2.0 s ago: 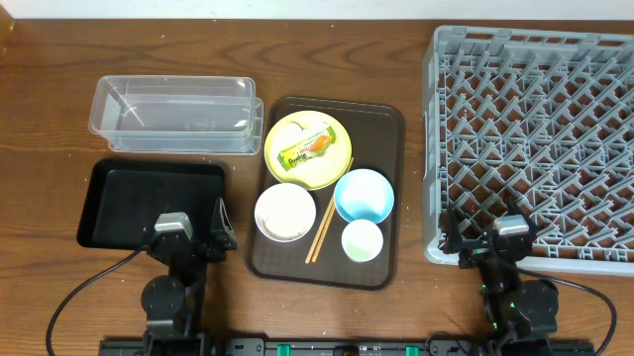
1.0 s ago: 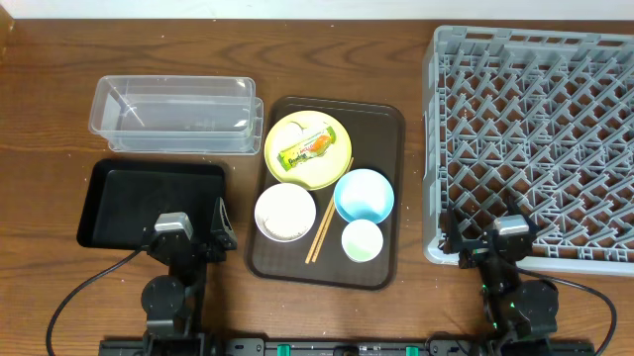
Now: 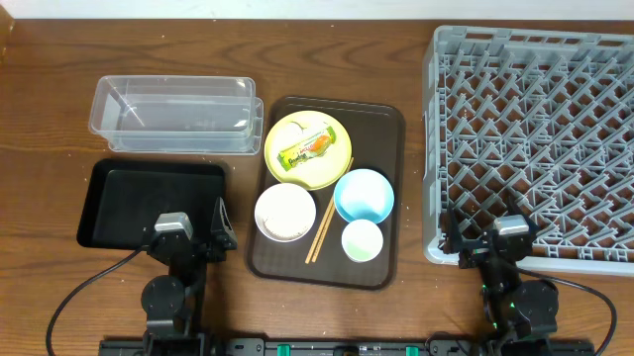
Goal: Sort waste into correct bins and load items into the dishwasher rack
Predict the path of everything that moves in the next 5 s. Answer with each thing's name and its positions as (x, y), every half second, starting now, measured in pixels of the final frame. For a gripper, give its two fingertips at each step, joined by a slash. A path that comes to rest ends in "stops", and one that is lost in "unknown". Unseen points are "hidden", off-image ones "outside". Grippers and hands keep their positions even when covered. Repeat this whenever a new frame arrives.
green snack wrapper: (306, 147) (306, 147) (306, 147) (306, 147) (306, 147) (306, 147) (306, 147) (306, 147) (308, 146) (309, 136) (283, 114)
robot's left gripper: (175, 203)/(221, 202) (175, 203)/(221, 202) (176, 204)/(222, 202) (181, 201)/(222, 195) (187, 175)/(228, 165) (185, 163)/(229, 150) (214, 117)/(260, 120) (276, 136)/(313, 153) (280, 152)/(311, 166) (296, 156)/(296, 157) (284, 120)/(285, 121)
robot's right gripper: (449, 207)/(504, 198) (449, 207)/(504, 198) (457, 202)/(513, 196) (476, 175)/(537, 175) (461, 144)/(519, 141) (453, 141)/(509, 136) stops

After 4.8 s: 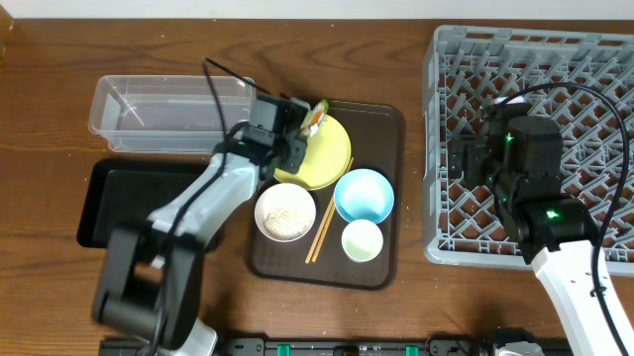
green snack wrapper: (307, 125) (247, 98) (199, 77) hidden hidden (191, 119) stops
crumpled white tissue: hidden hidden (302, 128) (302, 128) (302, 128) (302, 128) (302, 128) (302, 128) (303, 125) (306, 113) (276, 95)
robot's left gripper: (295, 143)/(296, 143) (229, 104)/(231, 104) (190, 108)/(213, 109) (192, 108)/(221, 109) (266, 106)/(299, 118) (267, 69)/(304, 82) (285, 113)/(318, 124) (288, 124)/(317, 134) (294, 135)/(312, 141) (301, 140)/(305, 141) (273, 97)/(276, 98)

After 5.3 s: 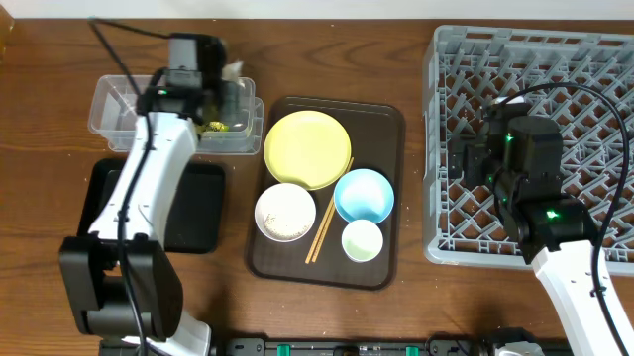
crumpled white tissue: (227, 76) (218, 127) hidden (218, 127) stops
white bowl: (285, 212) (285, 212) (285, 212) (285, 212) (285, 211) (283, 211) (282, 210) (244, 197) (204, 187) (194, 193) (190, 184)
rice: (285, 222) (285, 222) (285, 222) (285, 222) (285, 221) (284, 220) (283, 220) (244, 206) (201, 196) (186, 210) (183, 215)
robot's left gripper: (219, 100)/(225, 100) (201, 117)/(231, 117) (273, 141)/(303, 144) (298, 181)/(328, 182) (305, 197)/(327, 196) (322, 207)/(329, 206) (321, 209)/(322, 209) (287, 184)/(288, 184) (224, 167)/(224, 166) (194, 174)/(194, 174) (179, 168)/(179, 167)
robot's right gripper: (453, 141)/(509, 136) (453, 143)/(509, 138) (453, 151)/(508, 145) (452, 160)/(508, 155) stops

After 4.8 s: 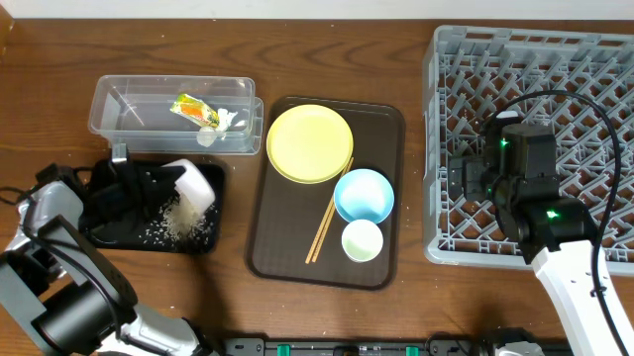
white bowl: (191, 187) (188, 179) (187, 176) (185, 175) (180, 172) (179, 171) (197, 169) (253, 196) (279, 209) (293, 217) (294, 218)
robot's left gripper: (183, 170)/(183, 170) (174, 164)/(174, 163) (173, 161)/(172, 161) (172, 161)/(172, 160) (172, 161)/(172, 161) (171, 161)/(171, 160) (186, 159)/(186, 159) (278, 186)/(278, 186) (315, 211)/(322, 212) (311, 197)/(334, 202) (335, 220)/(357, 230)

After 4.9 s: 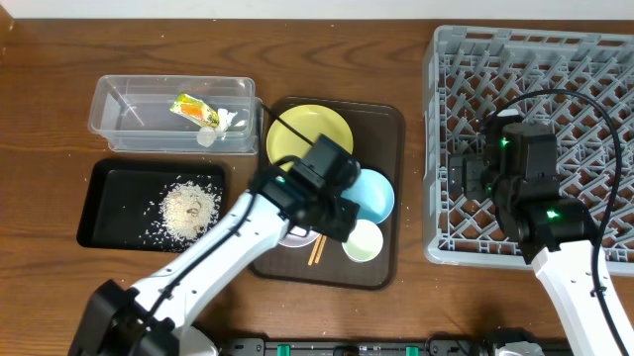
pale green cup: (362, 240) (352, 242) (337, 184) (337, 152) (354, 160) (362, 165) (365, 166) (368, 165) (371, 164) (370, 160) (421, 149)
robot's left gripper: (333, 214)/(356, 224) (342, 235)/(343, 236) (328, 190)/(329, 190) (320, 157)/(321, 157) (334, 171)/(334, 171) (342, 177)/(342, 177) (342, 177)/(342, 176) (348, 179)/(348, 179) (349, 177)/(349, 177) (348, 178)/(350, 174) (322, 180)/(336, 171)
robot's right gripper: (453, 159)/(508, 154) (453, 159)/(508, 154) (451, 148)/(506, 145) (386, 168)/(418, 146) (370, 183)/(378, 153) (371, 186)/(374, 153) (372, 186)/(373, 155) (372, 185)/(373, 157) (372, 182)/(373, 158) (371, 178)/(374, 158) (397, 151)/(413, 141)

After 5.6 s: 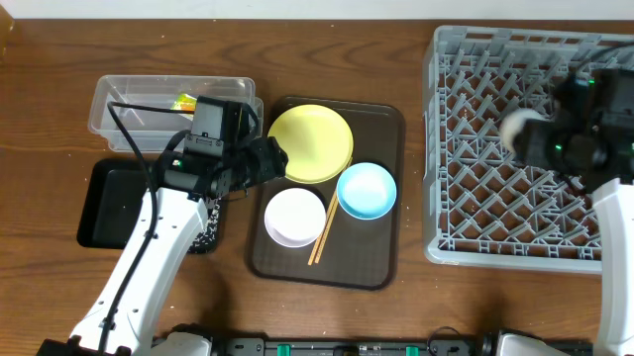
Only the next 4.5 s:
pale green cup: (523, 132) (534, 165) (545, 198) hidden hidden (543, 211) hidden (543, 211) hidden hidden
light blue bowl: (367, 191) (367, 191) (367, 191) (367, 191) (367, 191) (370, 187) (378, 148) (436, 42) hidden hidden
robot's left gripper: (266, 161)/(287, 156) (261, 163)/(283, 158) (260, 163)/(283, 158) (260, 164)/(284, 158) (259, 164)/(284, 158) (248, 175)/(273, 168) stops
robot's right gripper: (520, 142)/(552, 148) (549, 182)/(580, 194) (531, 185)/(576, 204) (501, 118)/(538, 127) (394, 149)/(426, 137) (388, 177)/(402, 173) (398, 161)/(398, 161) (481, 27)/(481, 27) (548, 23)/(548, 23) (546, 49)/(546, 49)

